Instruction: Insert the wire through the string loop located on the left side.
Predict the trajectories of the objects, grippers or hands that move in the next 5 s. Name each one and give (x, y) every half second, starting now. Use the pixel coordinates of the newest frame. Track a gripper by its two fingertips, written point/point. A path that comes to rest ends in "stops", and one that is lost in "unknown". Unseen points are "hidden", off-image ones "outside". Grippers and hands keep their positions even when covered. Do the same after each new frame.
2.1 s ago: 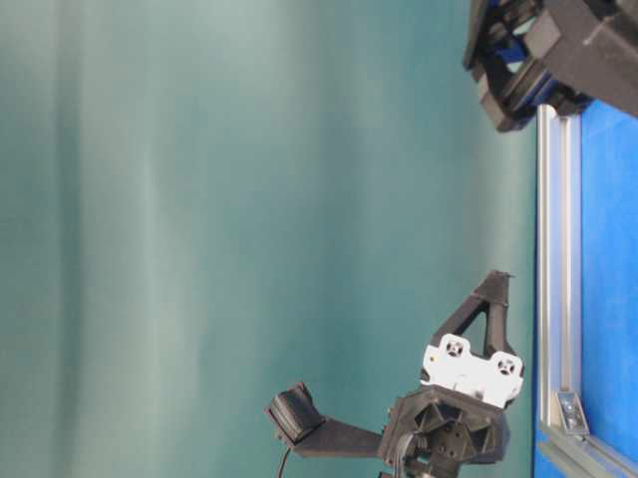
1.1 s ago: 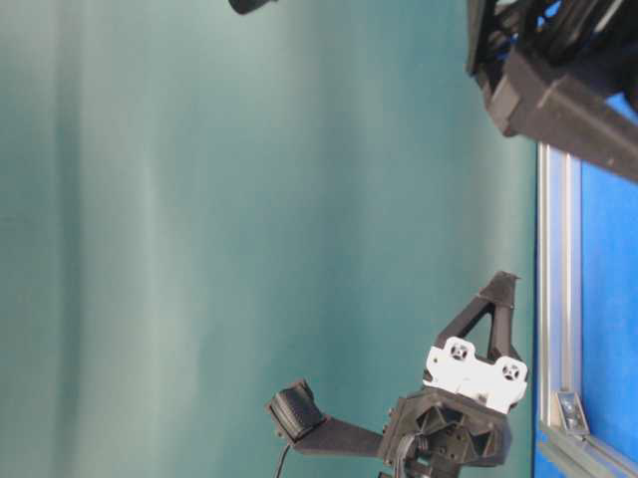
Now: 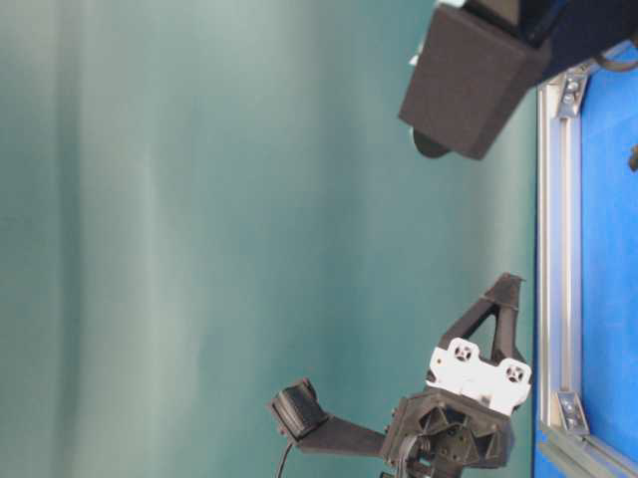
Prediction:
black USB wire: hidden hidden hidden hidden hidden hidden hidden hidden (635, 316) (627, 297) (629, 359)
left gripper: (515, 276)/(511, 274) (520, 278)/(516, 276) (528, 283)/(524, 281) (529, 285)/(525, 283) stops
right gripper: outside outside outside outside outside outside outside outside (636, 261)/(629, 269) (623, 257)/(616, 265) (627, 322)/(620, 330)

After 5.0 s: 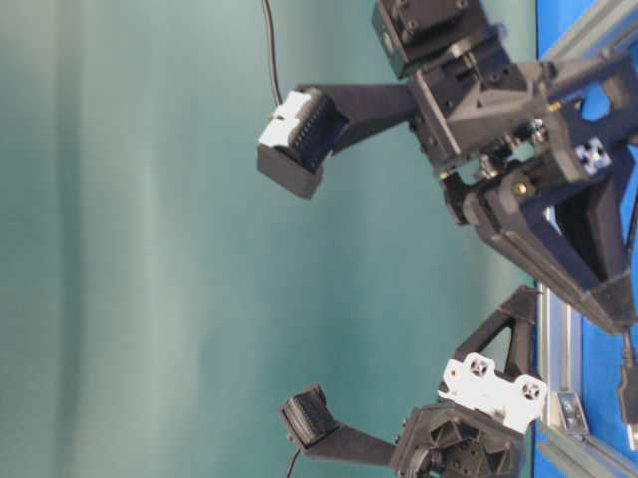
black USB wire: (629, 358) (632, 406) (634, 424) (635, 428) (635, 428) (634, 431) hidden hidden hidden hidden hidden
left gripper: (532, 288)/(528, 286) (532, 288)/(528, 286) (532, 288)/(528, 286) (532, 288)/(528, 286) (532, 288)/(528, 286) (532, 288)/(528, 286) (532, 288)/(528, 286) (532, 288)/(528, 286) (533, 347)/(529, 345) (535, 423)/(529, 421) (535, 471)/(529, 469)
right gripper: (627, 322)/(620, 330) (632, 359)/(625, 365) (635, 366)/(628, 372) (636, 367)/(629, 373) (636, 367)/(629, 373) (635, 370)/(628, 376) (636, 439)/(636, 443) (636, 474)/(636, 474) stops

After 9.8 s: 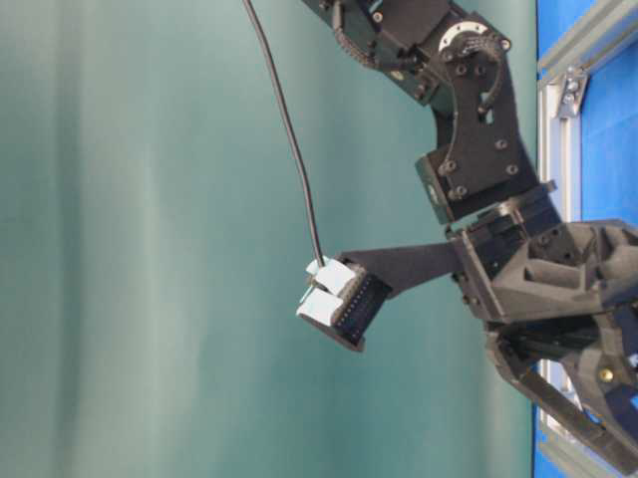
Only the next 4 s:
right gripper: (636, 476)/(635, 470) (636, 476)/(635, 470) (636, 476)/(633, 469) (636, 476)/(631, 468) (636, 476)/(630, 467) (636, 476)/(629, 467) (580, 450)/(572, 442) (509, 415)/(502, 411) (454, 387)/(448, 386)

